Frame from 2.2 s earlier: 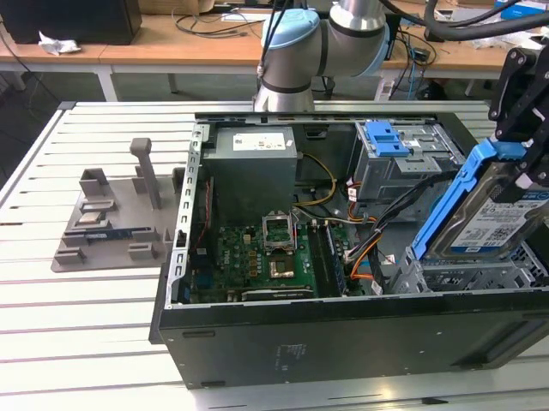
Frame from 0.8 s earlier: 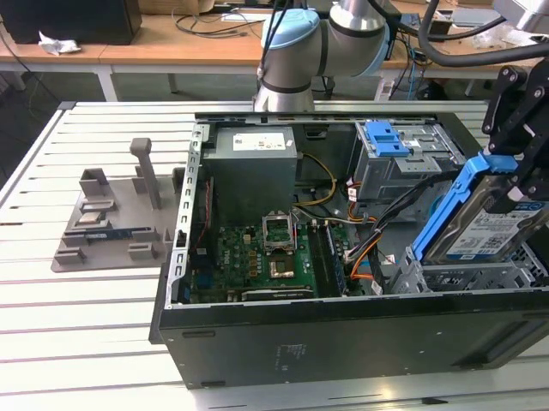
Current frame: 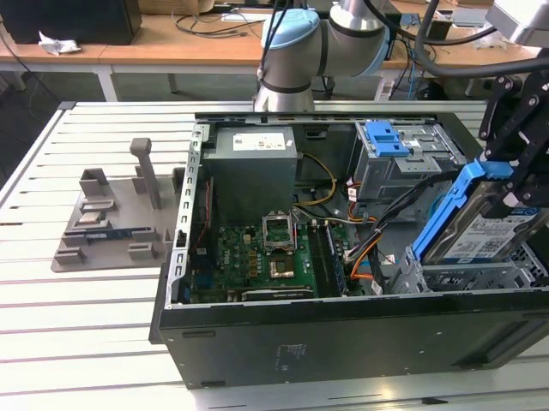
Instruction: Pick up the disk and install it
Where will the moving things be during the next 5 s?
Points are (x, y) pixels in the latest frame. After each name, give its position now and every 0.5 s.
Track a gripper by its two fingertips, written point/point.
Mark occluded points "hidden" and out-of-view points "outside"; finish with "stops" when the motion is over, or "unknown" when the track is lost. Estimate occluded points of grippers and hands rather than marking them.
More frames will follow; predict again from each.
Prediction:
hard drive in blue caddy: (481, 222) (479, 225) (475, 230) (472, 234) (470, 238) (469, 239) (469, 239) (454, 263) (444, 277) stops
black two-finger gripper: (491, 216)/(486, 203) (488, 219)/(483, 207) (484, 224)/(479, 211) (481, 229)/(476, 216) (478, 234)/(473, 221) (478, 235)/(473, 222) (478, 235)/(473, 222) (478, 236)/(468, 216) (477, 235)/(464, 213) (474, 229)/(463, 213) (474, 226)/(465, 213)

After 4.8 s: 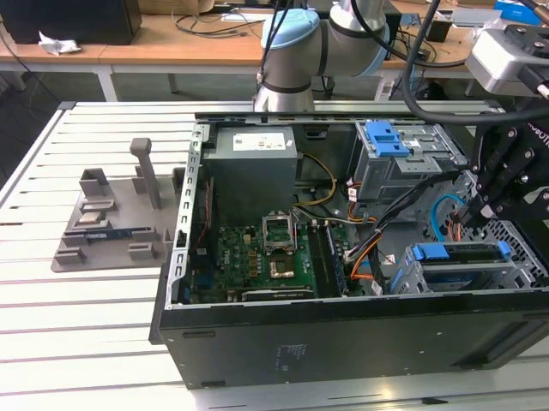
black two-finger gripper: (472, 225)/(462, 212) (477, 226)/(469, 214) (483, 227)/(475, 216) (489, 229)/(482, 218) (493, 229)/(487, 219) (496, 235)/(486, 217) (497, 236)/(486, 217) (499, 230)/(488, 211) (499, 224)/(488, 205) (490, 213)/(480, 195) (485, 212)/(475, 195)

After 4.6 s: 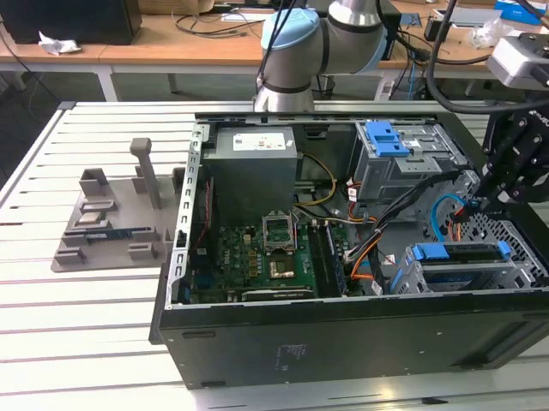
power cable with red and orange wires: (462, 219) (462, 219) (462, 219) (462, 219) (462, 219) (462, 219) (461, 222) (461, 224) (462, 228) stops
black two-finger gripper: (488, 211)/(479, 193) (484, 212)/(474, 195) (481, 213)/(472, 197) (481, 213)/(473, 199) (481, 213)/(474, 201) (480, 213)/(475, 203) (482, 219)/(477, 210) (483, 226)/(478, 217) (483, 230)/(478, 221) (482, 234)/(477, 225) (482, 239)/(476, 230)

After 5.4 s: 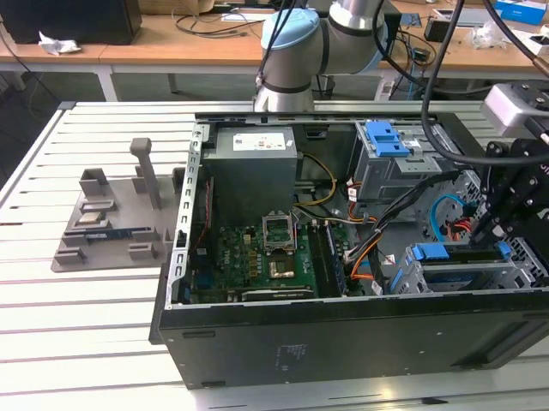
black two-finger gripper: (482, 244)/(477, 235) (483, 247)/(478, 238) (482, 250)/(477, 241) (480, 252)/(475, 242) (486, 244)/(480, 235) (491, 237)/(486, 227) (496, 229)/(491, 220) (501, 222)/(496, 212) (503, 222)/(495, 211) stops

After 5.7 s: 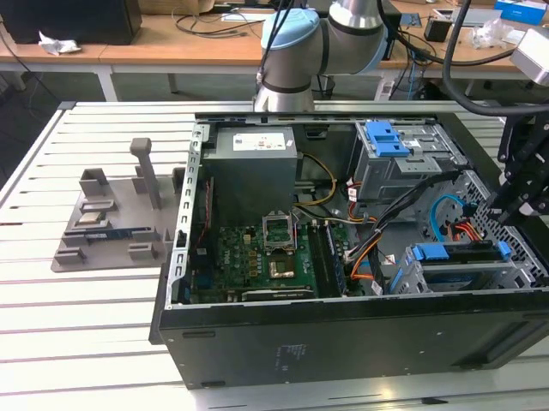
black two-finger gripper: (509, 224)/(494, 205) (501, 223)/(487, 205) (493, 222)/(480, 204) (485, 220)/(474, 203) (478, 219)/(467, 202) (474, 219)/(464, 201) (473, 219)/(463, 202) (473, 220)/(462, 202) (471, 217)/(463, 205) (469, 217)/(464, 207) (471, 222)/(465, 212)

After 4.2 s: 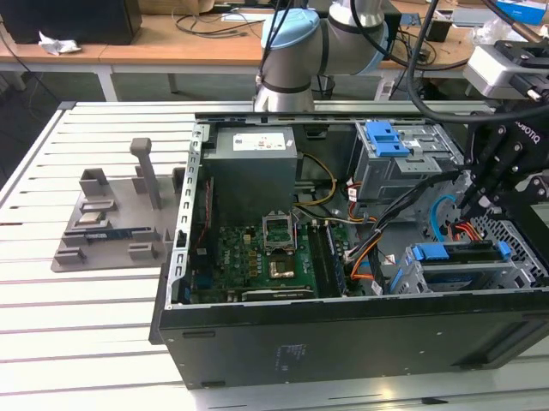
blue SATA cable: (447, 212) (447, 214) (448, 216) (448, 219) (448, 223) (447, 225) stops
black two-finger gripper: (469, 216)/(464, 206) (470, 219)/(465, 209) (471, 223)/(466, 214) (471, 229)/(466, 219) (471, 235)/(466, 225) (470, 239)/(465, 229) (467, 245)/(462, 235) (466, 248)/(461, 239) (466, 251)/(461, 241) (466, 253)/(460, 241) (474, 246)/(464, 229)

